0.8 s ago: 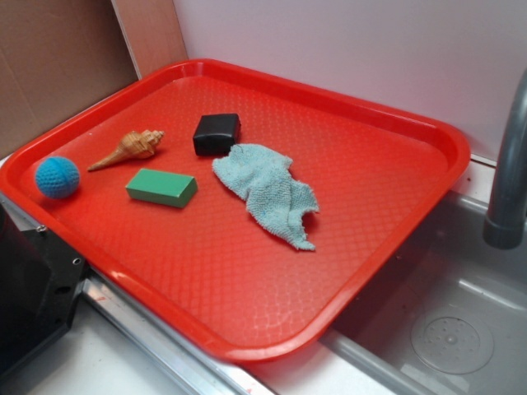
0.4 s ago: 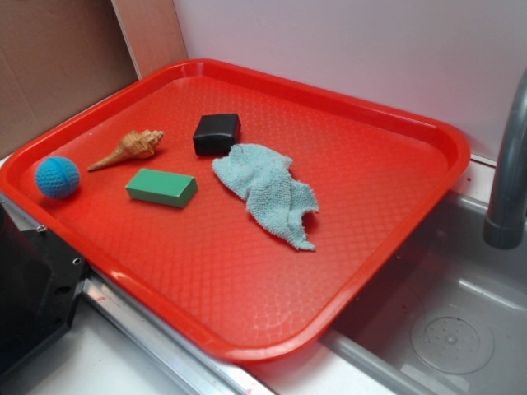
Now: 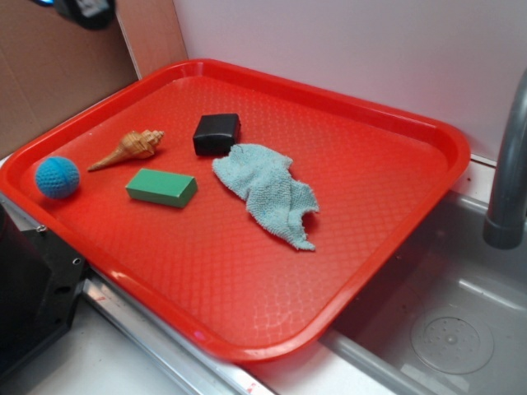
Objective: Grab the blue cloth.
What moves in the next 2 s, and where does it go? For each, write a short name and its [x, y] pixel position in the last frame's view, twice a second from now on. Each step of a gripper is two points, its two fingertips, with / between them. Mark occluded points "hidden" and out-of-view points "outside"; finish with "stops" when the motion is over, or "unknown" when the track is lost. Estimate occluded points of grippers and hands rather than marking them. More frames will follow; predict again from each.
robot's right gripper: [58, 2]/[97, 18] [204, 81]/[244, 103] [257, 151]/[298, 179] [263, 180]/[301, 207] [265, 186]/[285, 199]

